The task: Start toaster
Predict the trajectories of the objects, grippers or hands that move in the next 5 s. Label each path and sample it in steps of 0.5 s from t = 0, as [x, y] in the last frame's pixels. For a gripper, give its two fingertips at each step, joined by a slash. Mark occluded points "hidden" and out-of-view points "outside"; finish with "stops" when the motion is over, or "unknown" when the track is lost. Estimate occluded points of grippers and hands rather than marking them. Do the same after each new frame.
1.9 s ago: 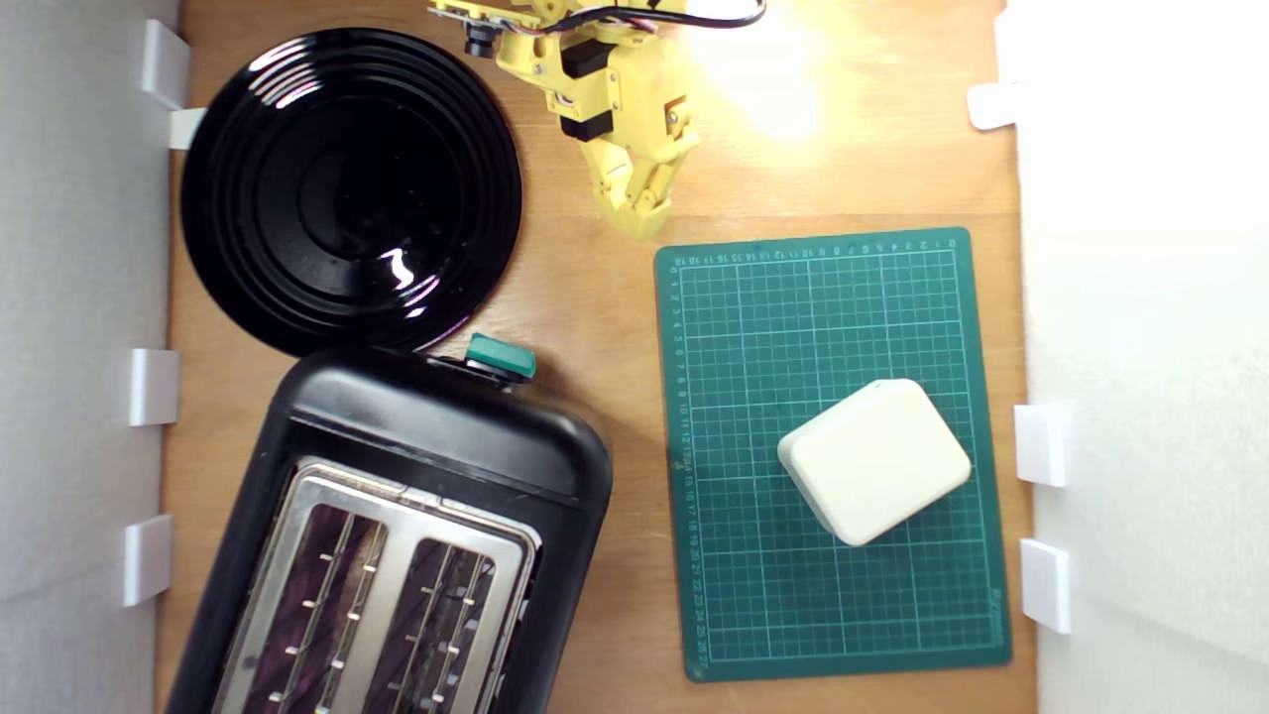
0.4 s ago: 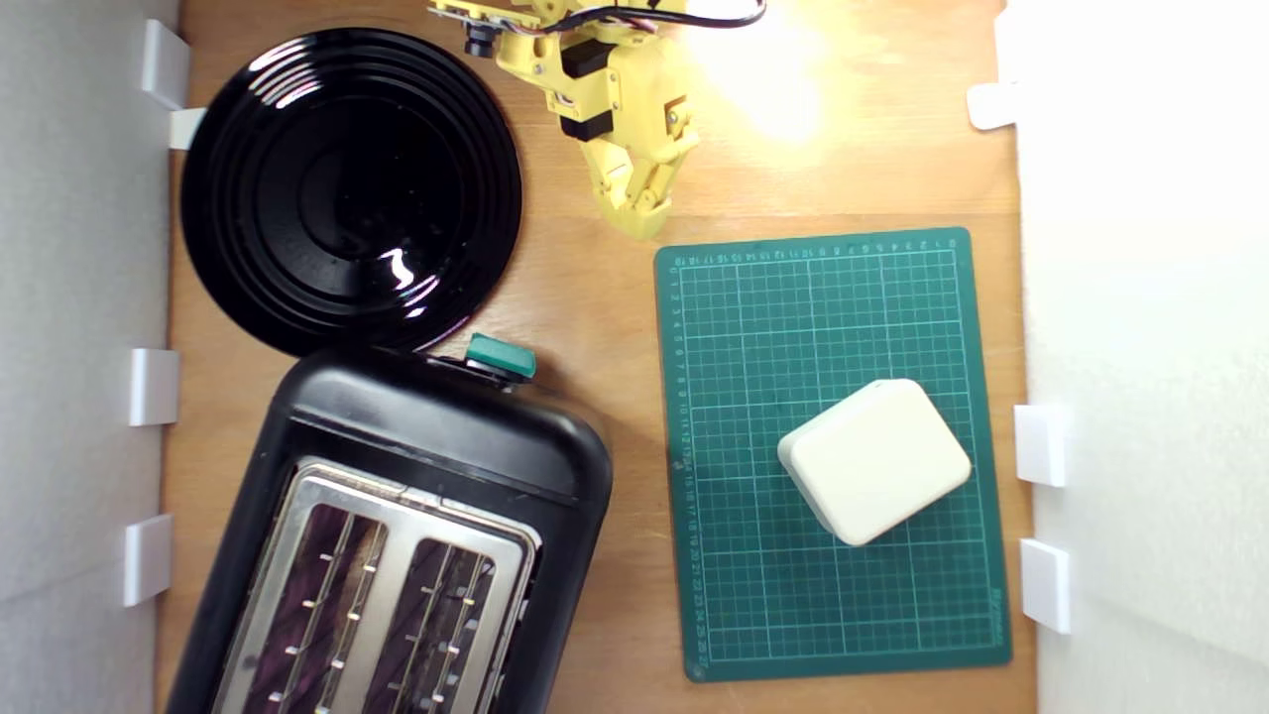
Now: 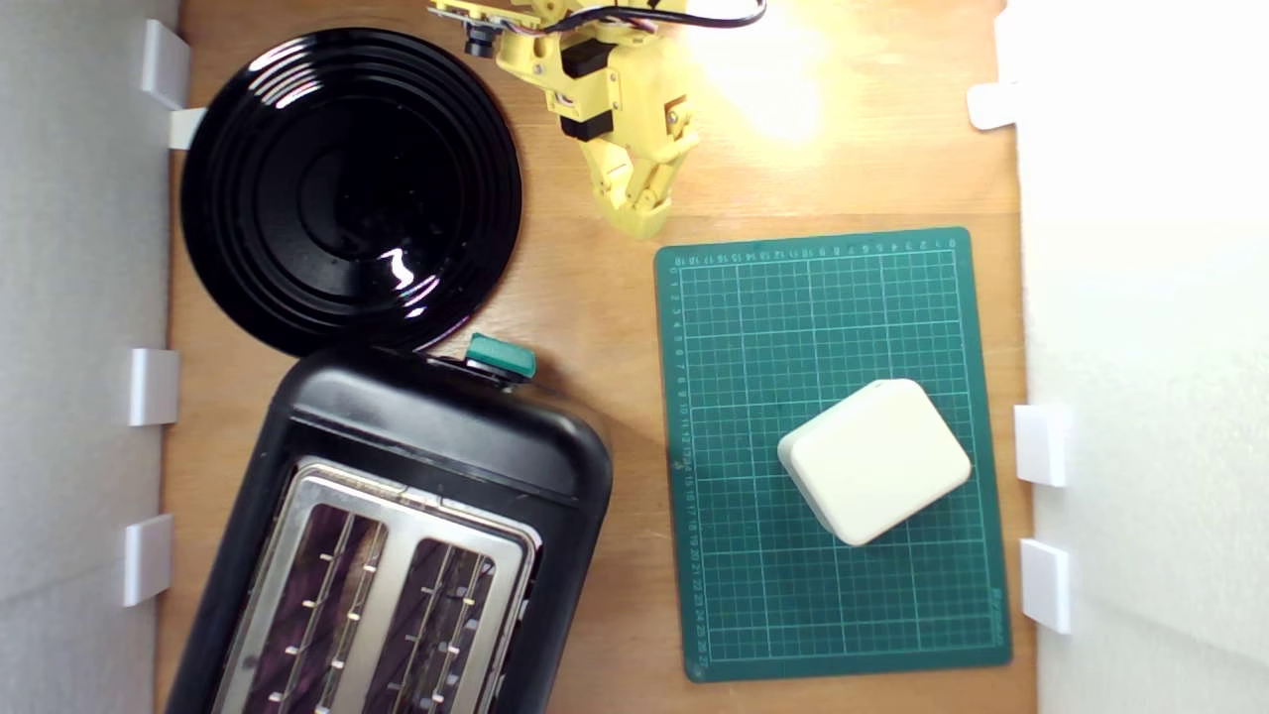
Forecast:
yellow gripper: [632, 232]/[644, 234] [632, 232]/[644, 234] [618, 227]/[630, 231] [610, 220]/[622, 224] [590, 229]/[603, 233] [526, 256]/[542, 260] [490, 299]/[507, 303] [468, 341]/[488, 347] [474, 357]/[492, 363] stops

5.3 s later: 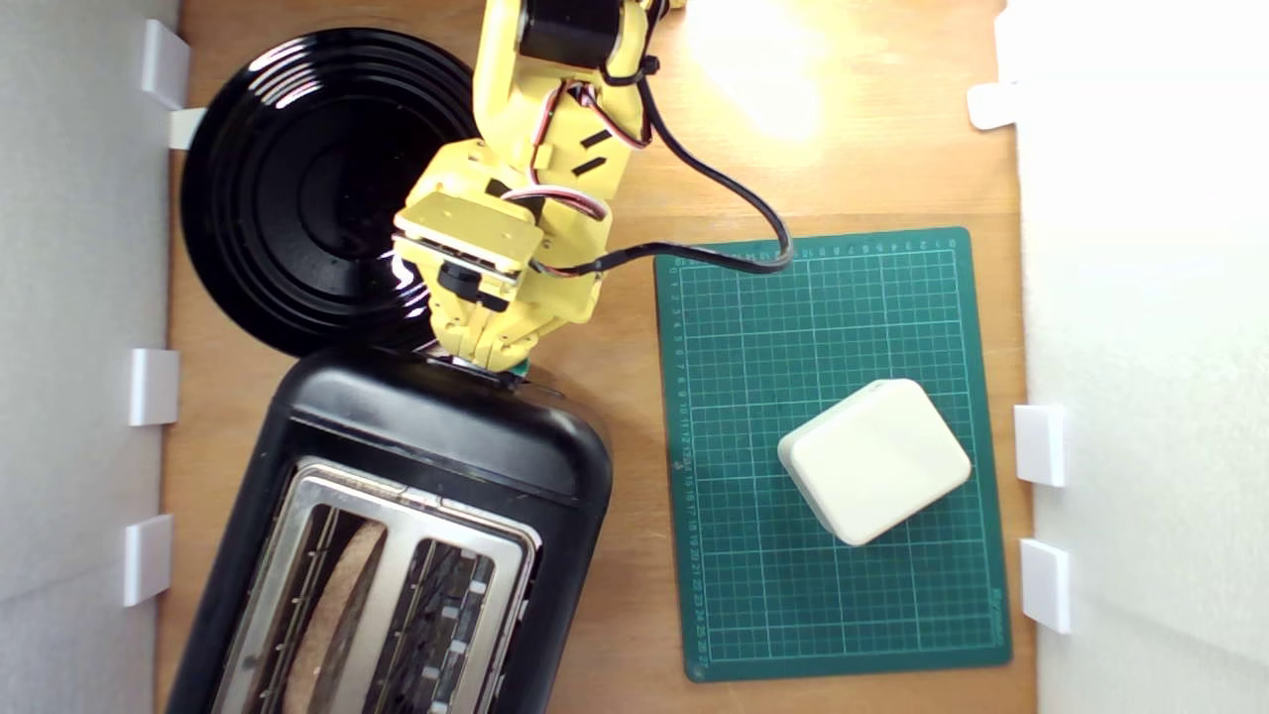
yellow gripper: [478, 365]/[494, 369] [481, 362]/[497, 366] [485, 359]/[500, 363] [488, 361]/[504, 365] [487, 361]/[502, 365] [487, 367]/[503, 371] [488, 371]/[504, 375] [488, 371]/[504, 374] [489, 369]/[505, 373] [494, 345]/[510, 349] [501, 348]/[517, 353]

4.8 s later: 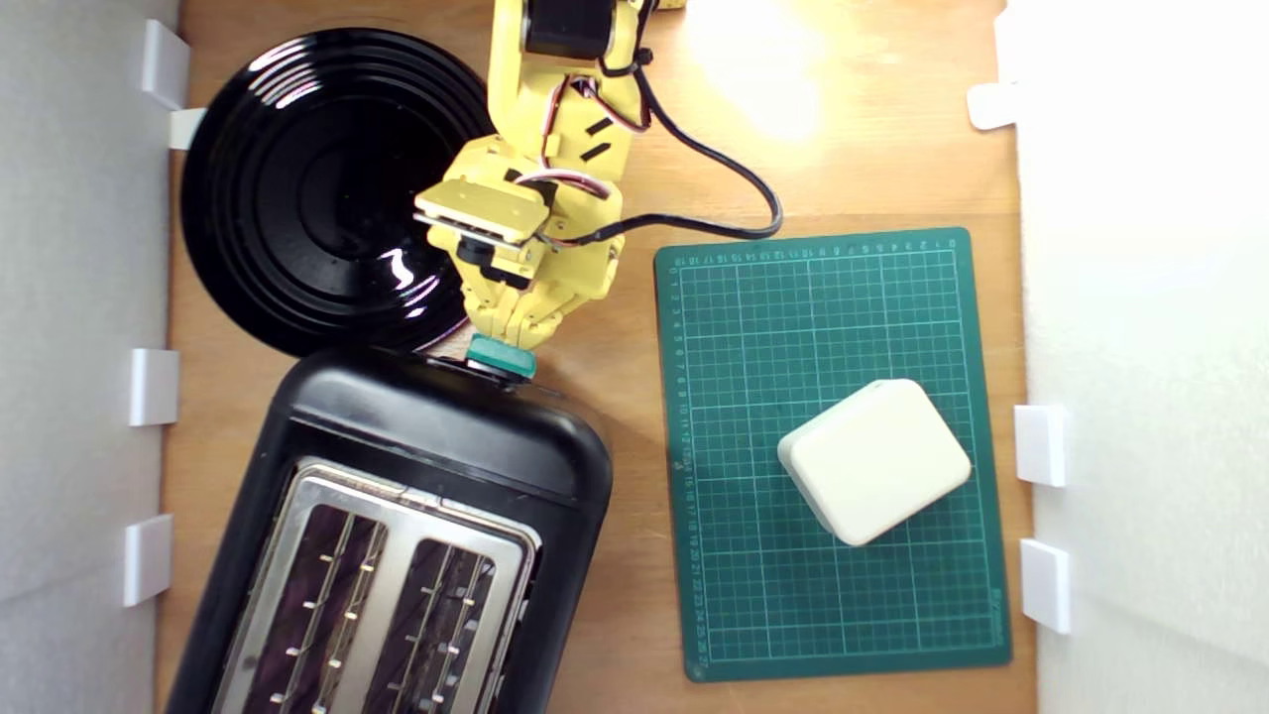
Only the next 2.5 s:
yellow gripper: [494, 343]/[510, 347] [512, 355]/[527, 361] [565, 296]/[581, 299] [583, 254]/[597, 256] [583, 238]/[597, 240] [582, 234]/[595, 236]

